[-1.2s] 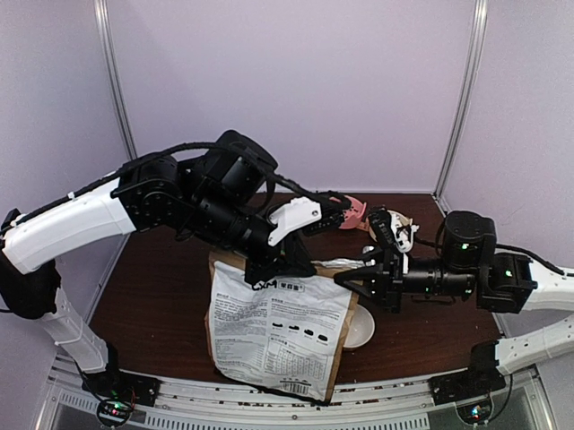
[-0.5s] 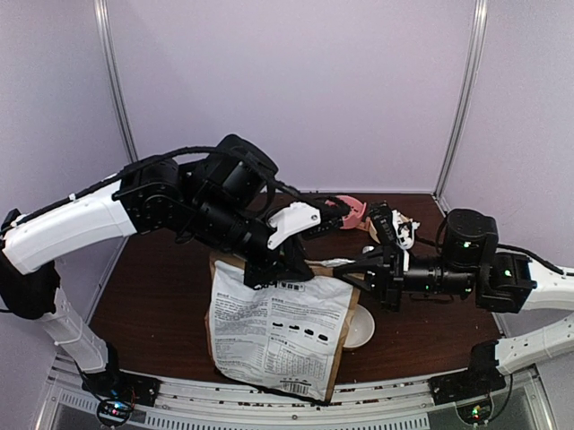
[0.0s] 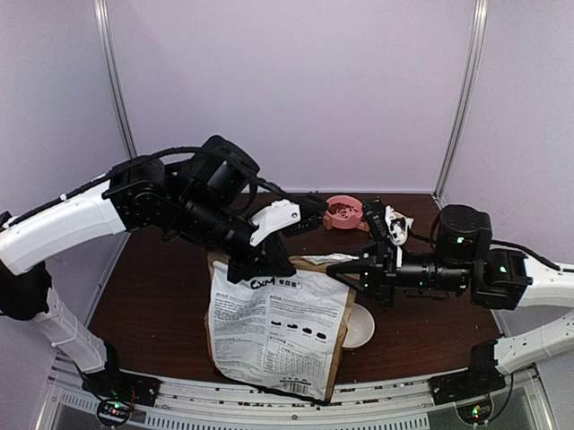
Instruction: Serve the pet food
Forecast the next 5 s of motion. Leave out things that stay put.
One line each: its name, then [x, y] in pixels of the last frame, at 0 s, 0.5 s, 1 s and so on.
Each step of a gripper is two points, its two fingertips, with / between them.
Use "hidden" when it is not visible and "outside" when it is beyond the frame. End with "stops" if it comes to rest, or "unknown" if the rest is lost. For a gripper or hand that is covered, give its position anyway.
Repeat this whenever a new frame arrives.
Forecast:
robot's left gripper: [292, 270]/[292, 271] [291, 268]/[292, 275] [309, 267]/[309, 272] [305, 265]/[305, 270] [290, 263]/[290, 264] [279, 258]/[280, 260] [259, 243]/[260, 250] [239, 231]/[240, 236] [233, 231]/[233, 232] [192, 191]/[208, 226] [168, 172]/[199, 182]
robot's right gripper: [328, 270]/[330, 262] [315, 263]/[316, 263] [317, 264]/[318, 263] [319, 264]/[320, 263] [320, 263]/[320, 263] [321, 263]/[321, 262] [321, 262]/[321, 262] [322, 261]/[322, 261] [323, 260]/[323, 260] [329, 259]/[340, 234] [360, 190]/[391, 187]

